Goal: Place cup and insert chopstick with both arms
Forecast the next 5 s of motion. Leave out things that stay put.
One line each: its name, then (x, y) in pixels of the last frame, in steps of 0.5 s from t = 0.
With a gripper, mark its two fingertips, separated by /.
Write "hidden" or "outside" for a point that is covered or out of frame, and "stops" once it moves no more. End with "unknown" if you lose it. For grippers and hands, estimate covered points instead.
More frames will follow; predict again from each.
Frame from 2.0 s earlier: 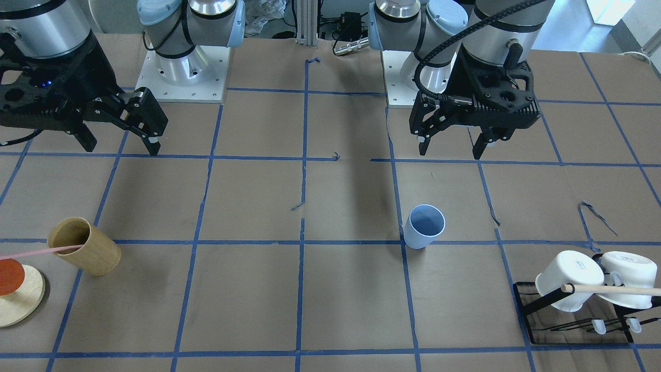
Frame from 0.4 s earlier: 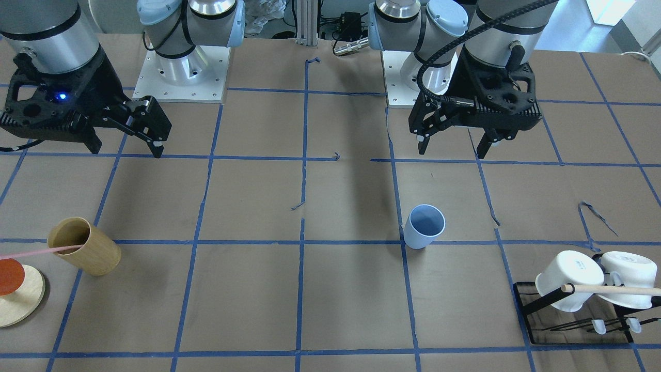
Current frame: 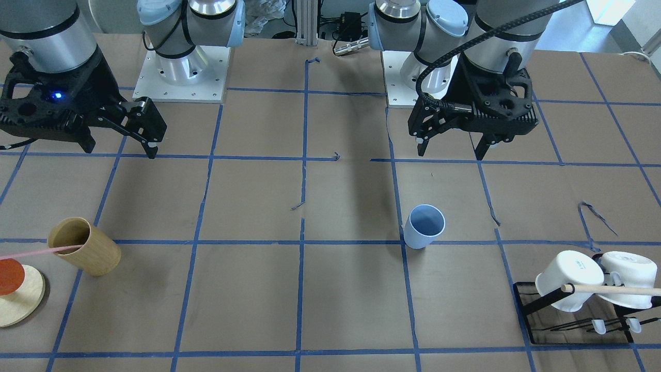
light blue cup: (423, 226) (423, 226) (423, 226) (423, 226) (423, 226) (413, 225) (391, 222) (368, 219) (347, 223) (327, 230) (306, 237)
robot's left gripper: (475, 157)/(422, 154) (472, 157)/(420, 154) (474, 150)/(422, 147) (490, 185)/(446, 184) (475, 211)/(437, 213) (457, 217)/(425, 222) (432, 220)/(427, 220) (408, 216)/(406, 217) (334, 215)/(332, 215) (320, 227)/(317, 228) (320, 228)/(311, 229)
robot's right gripper: (152, 156)/(95, 151) (151, 158)/(94, 151) (140, 161)/(82, 153) (42, 189)/outside (47, 221)/(1, 202) (54, 240)/(11, 221) (53, 250)/(14, 231) (42, 258)/(8, 241) (38, 262)/(10, 246) (32, 266)/(10, 253) (23, 263)/(18, 260)

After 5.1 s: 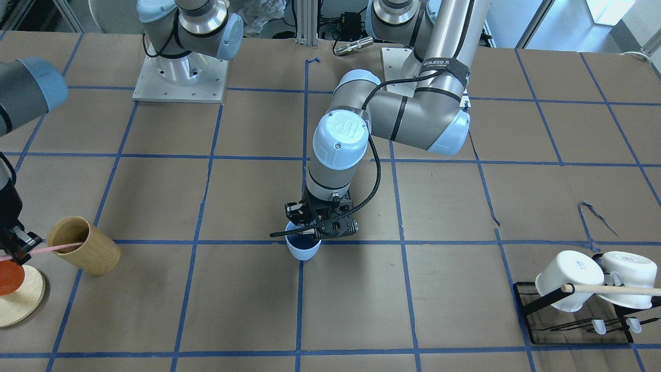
pink chopstick: (41, 250) (45, 231) (49, 211) (53, 193) (59, 183) (65, 172) (130, 185) (230, 212) (260, 219) (270, 220) (276, 220)
tan bamboo cup: (85, 246) (89, 237) (93, 228) stops
robot's left gripper: (322, 226)/(307, 228) (370, 208)/(327, 209) (462, 167)/(412, 166) (476, 147)/(426, 147) stops
robot's right gripper: (22, 262)/(18, 260) (20, 255)/(16, 252) (15, 233)/(11, 231) (10, 205)/(5, 203) outside (45, 182)/(41, 180) (133, 200)/(129, 198) (213, 220)/(209, 217) (255, 229)/(251, 226) (264, 242)/(260, 239) (266, 240)/(260, 237)

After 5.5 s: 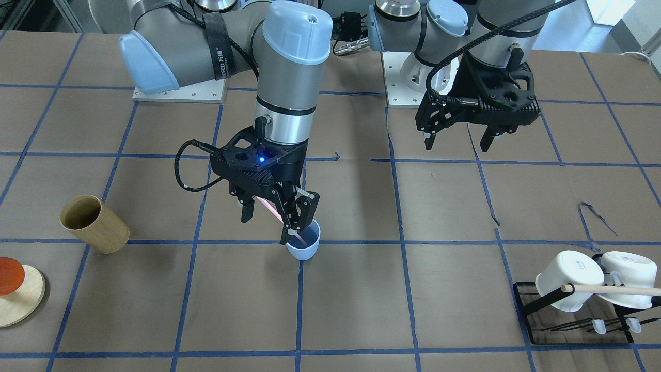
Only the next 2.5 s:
robot's right gripper: (281, 240)/(246, 220) (249, 227)/(203, 203) (187, 214)/(137, 194) (167, 189)/(117, 176) (183, 149)/(131, 149) (175, 140)/(122, 140)

